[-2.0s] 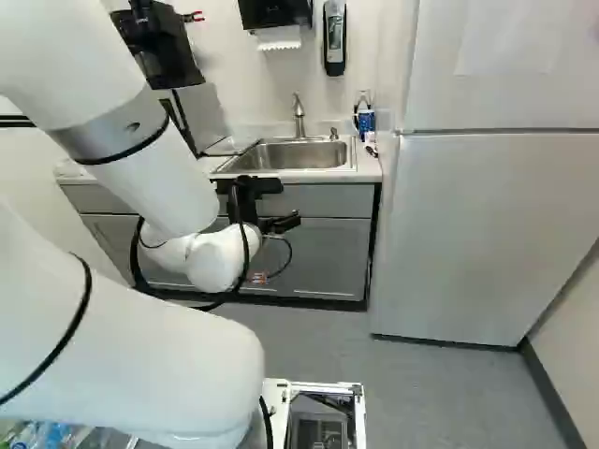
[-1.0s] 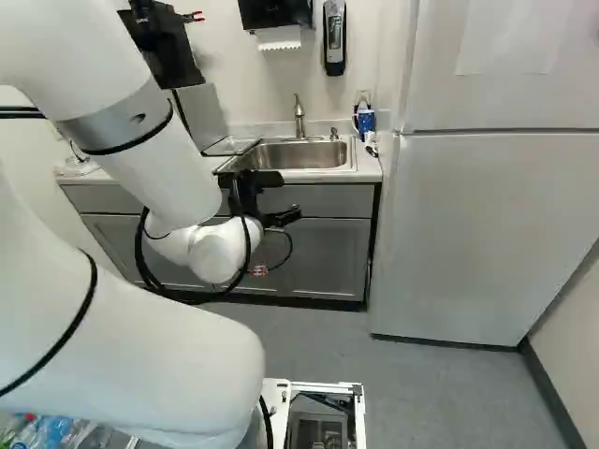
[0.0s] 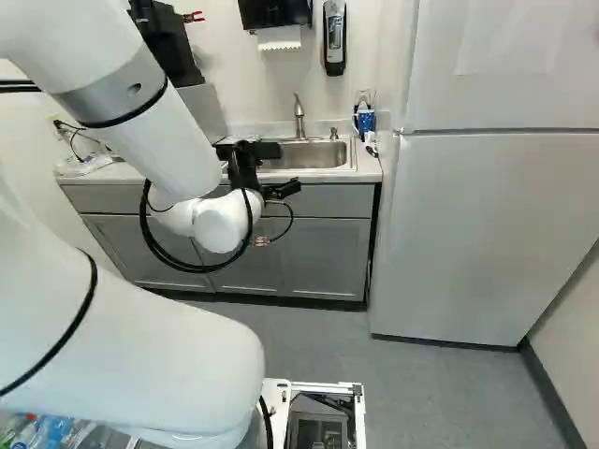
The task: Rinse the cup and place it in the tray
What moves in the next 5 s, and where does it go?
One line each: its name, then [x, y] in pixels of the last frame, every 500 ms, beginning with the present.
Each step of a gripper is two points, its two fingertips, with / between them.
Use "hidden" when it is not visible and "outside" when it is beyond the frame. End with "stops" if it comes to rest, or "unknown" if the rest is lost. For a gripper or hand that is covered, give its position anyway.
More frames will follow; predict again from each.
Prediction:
black gripper with orange fingertips: [243, 177]/[296, 180] [241, 163]/[293, 165] [238, 150]/[291, 151] [236, 137]/[289, 138] [235, 126]/[289, 128] [234, 115]/[289, 117] [234, 107]/[288, 109] [234, 103]/[288, 105] [234, 99]/[288, 101] [234, 92]/[288, 94] [234, 85]/[288, 87]

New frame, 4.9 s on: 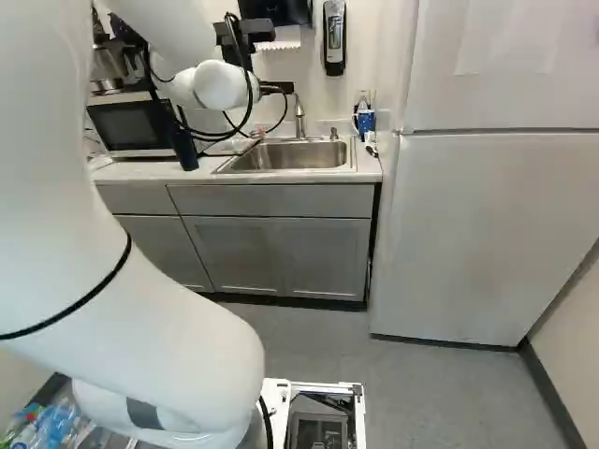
metal faucet handle: [298, 101] [298, 101] [297, 101] [296, 102] [297, 102] [307, 103] [316, 103] stops
black gripper with orange fingertips: [234, 86]/[288, 88] [234, 82]/[288, 84] [234, 79]/[288, 80] [234, 79]/[288, 80] [234, 79]/[288, 80] [234, 79]/[288, 80] [234, 79]/[288, 80] [234, 79]/[288, 80] [236, 80]/[290, 81] [241, 82]/[293, 84] [246, 84]/[296, 86]

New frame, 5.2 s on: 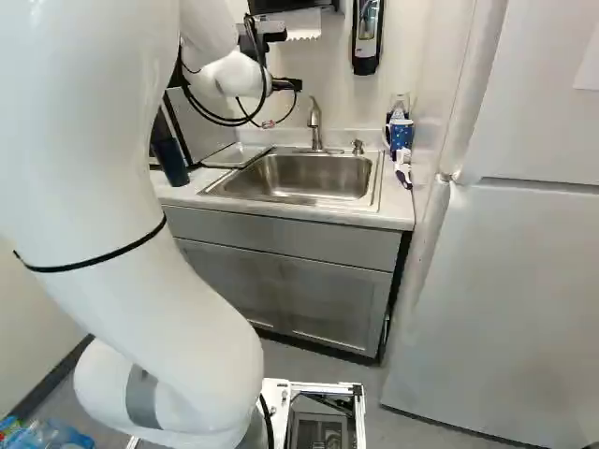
black gripper with orange fingertips: [248, 85]/[298, 87] [257, 90]/[304, 92] [266, 94]/[311, 96] [273, 96]/[316, 99] [275, 96]/[316, 99] [274, 94]/[315, 97] [274, 91]/[315, 94] [274, 88]/[316, 91] [276, 89]/[320, 92] [278, 97]/[323, 100] [280, 115]/[326, 118]

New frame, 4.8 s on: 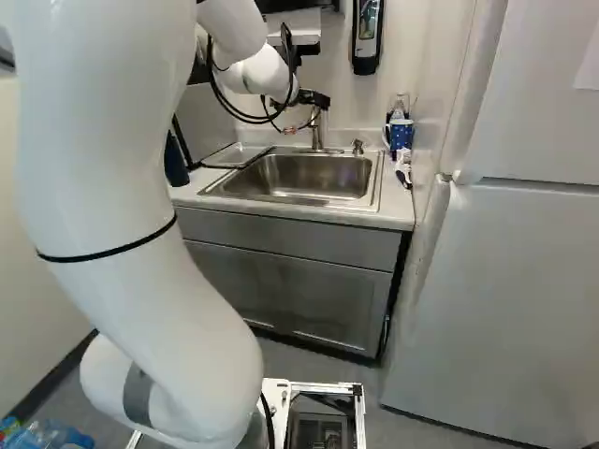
black gripper with orange fingertips: [280, 106]/[326, 109] [281, 128]/[328, 132] [282, 146]/[328, 150] [279, 150]/[326, 153] [275, 143]/[320, 145] [273, 135]/[317, 136] [273, 128]/[316, 128] [272, 121]/[314, 120] [272, 117]/[313, 115] [272, 113]/[312, 110] [273, 109]/[312, 106]

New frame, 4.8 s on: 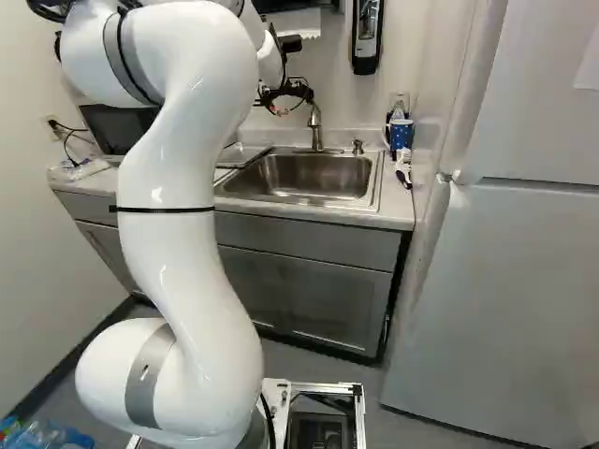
black gripper with orange fingertips: [272, 110]/[312, 108] [273, 106]/[312, 103] [274, 102]/[312, 99] [274, 101]/[312, 98] [274, 100]/[314, 97] [281, 104]/[321, 102] [283, 119]/[324, 117] [285, 135]/[327, 133] [281, 144]/[324, 142] [276, 149]/[320, 147] [269, 151]/[314, 149]

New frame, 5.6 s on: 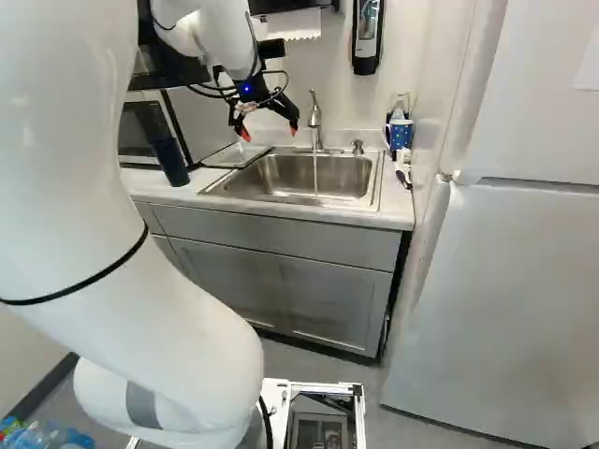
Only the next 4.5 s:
black gripper with orange fingertips: [249, 141]/[293, 137] [232, 141]/[276, 137] [215, 142]/[260, 137] [198, 143]/[244, 138] [181, 147]/[228, 141] [168, 155]/[215, 147] [159, 162]/[206, 153] [158, 163]/[205, 155] [156, 162]/[203, 155] [153, 160]/[199, 152]

